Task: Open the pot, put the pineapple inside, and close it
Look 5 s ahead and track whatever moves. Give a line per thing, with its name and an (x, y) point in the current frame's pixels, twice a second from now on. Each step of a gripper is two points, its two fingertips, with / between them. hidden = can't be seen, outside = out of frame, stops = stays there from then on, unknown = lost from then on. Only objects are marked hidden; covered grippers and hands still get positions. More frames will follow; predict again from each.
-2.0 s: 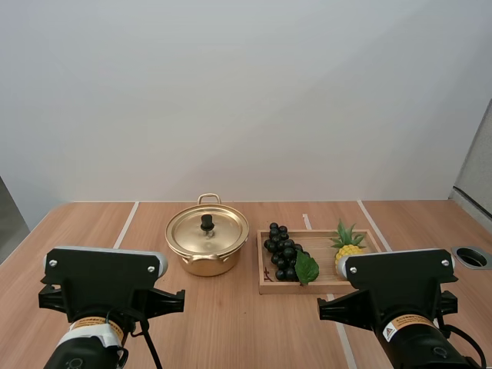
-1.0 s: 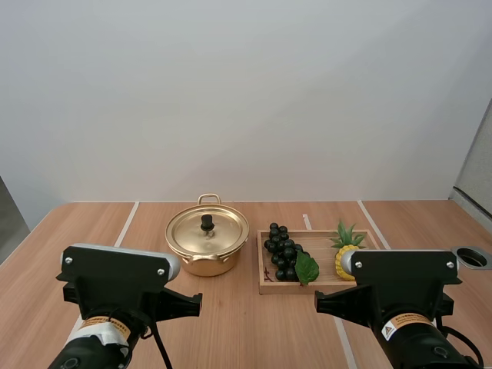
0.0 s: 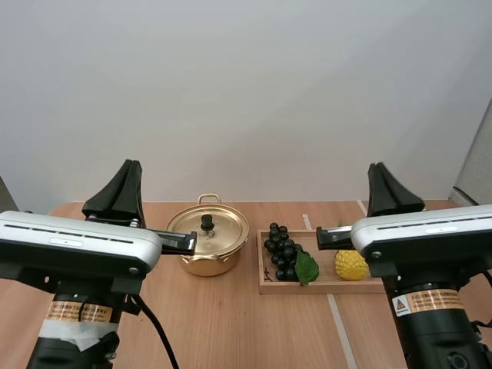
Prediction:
robot's left gripper: (133, 165)/(133, 165) outside outside (144, 52)/(144, 52) (166, 137)/(166, 137) (173, 158)/(173, 158) (182, 164)/(182, 164) (193, 176)/(193, 176) (197, 200)/(197, 200) (193, 206)/(221, 211) (196, 218)/(224, 223)
robot's right gripper: (379, 166)/(379, 166) outside outside (393, 91)/(393, 91) (380, 142)/(380, 142) (384, 140)/(385, 140) (375, 176)/(375, 176) (374, 179)/(374, 179) (373, 182)/(373, 182) stops

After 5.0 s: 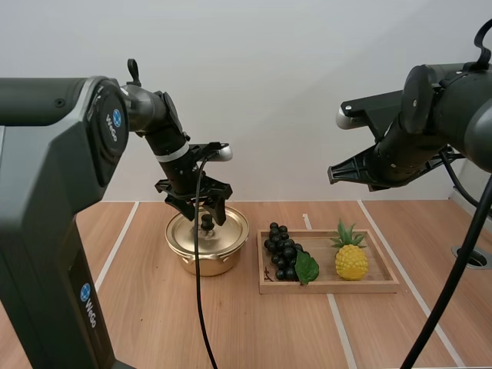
gold pot lid with black knob: (208, 230) (208, 230) (208, 228) (199, 200) (191, 171) (183, 143) (182, 148) (182, 149) (183, 150) (169, 75) (150, 17)
yellow toy pineapple: (350, 255) (350, 255) (350, 255) (350, 255) (350, 255) (350, 255) (350, 255) (350, 255) (351, 255) (353, 215) (338, 160)
robot's left gripper: (196, 218)/(224, 223) (197, 220)/(224, 225) (206, 220)/(217, 222) (206, 210)/(217, 213) (197, 151)/(209, 156) (181, 125)/(194, 132) (180, 130)/(193, 136) (180, 133)/(193, 140) (180, 133)/(193, 139) (167, 65)/(184, 73) outside
robot's right gripper: (373, 184)/(373, 184) (372, 184)/(372, 184) (370, 183)/(370, 183) (366, 198)/(366, 198) (340, 217)/(377, 211) (334, 242)/(369, 237) (333, 255)/(366, 250) (331, 269)/(364, 263) (332, 268)/(362, 263) (334, 245)/(363, 240) (330, 157)/(362, 152)

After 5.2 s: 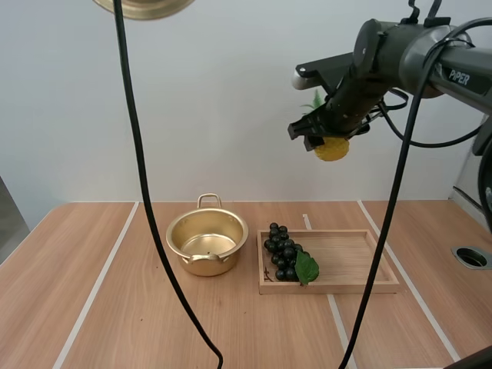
yellow toy pineapple: (327, 134) (245, 169) (215, 208) (214, 224) (216, 235) (214, 239) (213, 240) (212, 239) (211, 231) (212, 234) (213, 240)
robot's right gripper: (305, 146)/(336, 138) (229, 188)/(254, 175) (203, 225)/(226, 209) (202, 240)/(224, 225) (205, 256)/(226, 240) (204, 260)/(225, 245) (201, 258)/(224, 241) (199, 252)/(223, 235) (196, 237)/(221, 220) (198, 249)/(223, 232) (197, 249)/(221, 232)

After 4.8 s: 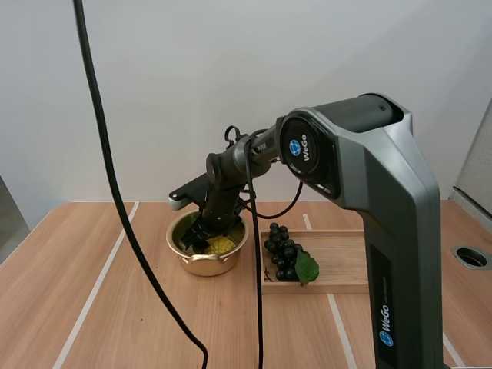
gold pot lid with black knob: hidden hidden hidden hidden hidden hidden hidden (163, 15) (180, 89) (196, 163) (200, 201)
robot's left gripper: outside outside outside outside outside outside outside outside (188, 65)/(201, 68) (195, 153)/(207, 155) (197, 188)/(209, 190)
robot's right gripper: (198, 252)/(223, 235) (196, 245)/(220, 228) (193, 231)/(218, 215) (188, 205)/(215, 189) (194, 171)/(222, 152) (256, 118)/(280, 104) (347, 78)/(347, 77) (367, 95)/(368, 95) (367, 139)/(368, 139) (364, 156)/(364, 156) (363, 161)/(363, 161)

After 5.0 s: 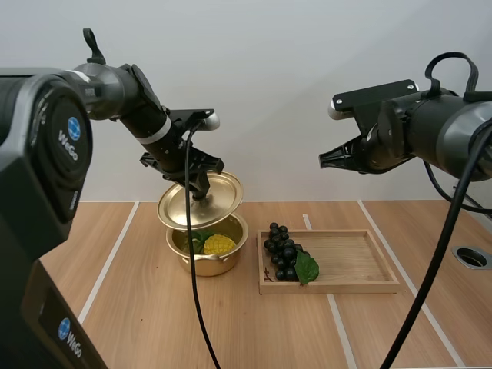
gold pot lid with black knob: (200, 201) (201, 216) (203, 222) (204, 222) (206, 226) stops
robot's left gripper: (197, 188)/(209, 190) (200, 204)/(210, 206) (201, 211)/(211, 213) (202, 210)/(213, 212) (204, 216)/(214, 218) (204, 218)/(217, 220) (197, 215)/(224, 220) (194, 124)/(225, 132) (184, 54)/(185, 54) outside (43, 3)/(43, 3)
robot's right gripper: (363, 161)/(363, 161) (363, 161)/(363, 161) (363, 161)/(363, 161) (363, 161)/(363, 161) (363, 161)/(363, 161) (363, 161)/(363, 161) (363, 161)/(363, 161) (363, 161)/(363, 161) (366, 138)/(367, 138) (413, 79)/(413, 79) (419, 54)/(419, 54)

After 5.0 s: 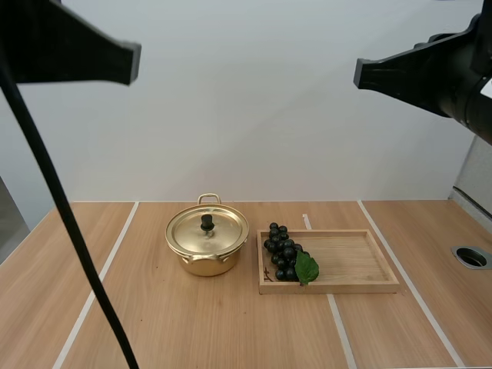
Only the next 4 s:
robot's left gripper: (43, 3)/(43, 3) (95, 122)/(95, 122) (113, 175)/(113, 175) (128, 228)/(128, 228) (134, 256)/(134, 256) (138, 275)/(138, 275) (134, 264)/(134, 264) (136, 264)/(136, 264) (138, 265)/(138, 265)
robot's right gripper: (419, 54)/(419, 54) (394, 106)/(394, 106) (379, 181)/(379, 181) (367, 233)/(367, 233) (367, 232)/(367, 232) (369, 237)/(369, 237) (361, 254)/(361, 254) (360, 262)/(360, 262) (355, 278)/(355, 278)

